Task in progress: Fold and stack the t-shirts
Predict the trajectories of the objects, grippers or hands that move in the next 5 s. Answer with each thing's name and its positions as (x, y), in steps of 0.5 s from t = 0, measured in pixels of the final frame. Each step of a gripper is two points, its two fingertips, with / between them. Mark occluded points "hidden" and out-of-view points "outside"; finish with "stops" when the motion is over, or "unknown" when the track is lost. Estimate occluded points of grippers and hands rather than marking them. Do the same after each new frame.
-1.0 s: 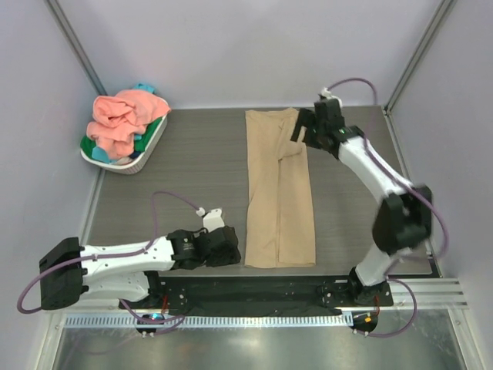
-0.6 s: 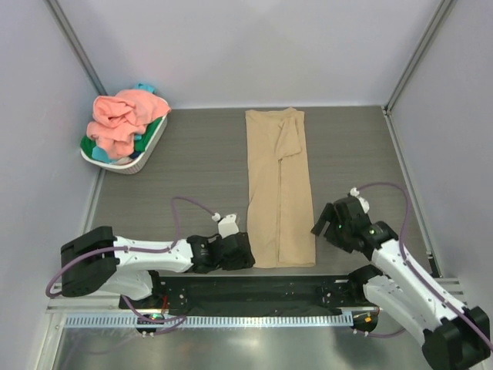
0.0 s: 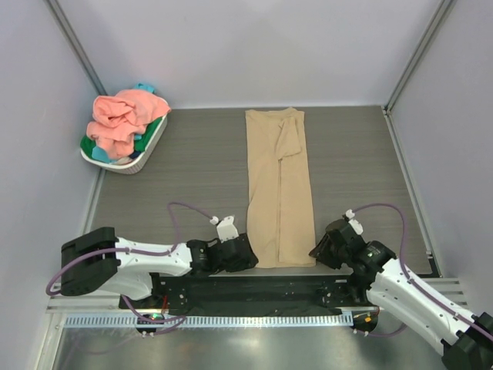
tan t-shirt: (280, 190) (280, 190) (279, 174) (278, 163) (278, 161) (277, 159) (277, 158) (277, 158) (277, 158) (276, 163) (270, 184)
robot's left gripper: (245, 262)/(257, 259) (252, 262)/(252, 262) (255, 223)/(256, 223) (249, 180)/(250, 180) (250, 167)/(251, 167) (252, 152)/(258, 150) (226, 160)/(243, 153) (234, 201)/(248, 195) (246, 201)/(254, 198) (253, 201)/(254, 201) (247, 230)/(247, 230)
robot's right gripper: (310, 255)/(317, 259) (312, 259)/(313, 259) (307, 219)/(307, 219) (314, 182)/(314, 183) (309, 167)/(310, 168) (302, 147)/(314, 154) (310, 160)/(324, 168) (305, 199)/(317, 206) (304, 199)/(311, 202) (308, 202)/(308, 202) (312, 214)/(312, 214)

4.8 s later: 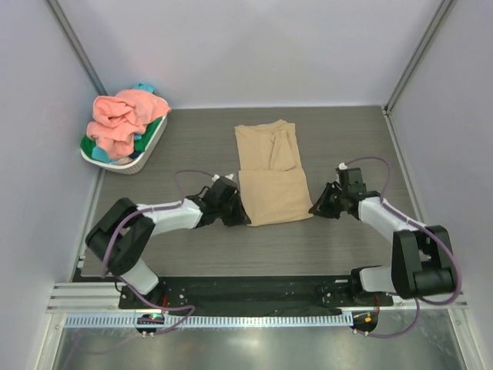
tan t-shirt: (272, 174) (266, 204) (263, 190) (261, 189) (259, 184) (261, 175) (261, 174) (268, 171) (313, 151) (348, 133) (363, 127)
robot's left gripper: (249, 221)/(249, 221) (242, 250)/(242, 250) (230, 205)/(230, 205) (223, 184)/(224, 184) (223, 163)/(224, 162) (220, 153)/(229, 148) (196, 170)/(218, 157) (175, 197)/(200, 187) (158, 206)/(184, 197) stops
robot's right gripper: (311, 212)/(311, 212) (312, 230)/(313, 230) (312, 197)/(312, 197) (299, 173)/(300, 173) (290, 156)/(291, 156) (288, 133)/(302, 142) (283, 153)/(299, 161) (281, 163)/(283, 164) (342, 139)/(343, 140) (369, 121)/(369, 121) (385, 115)/(389, 115)

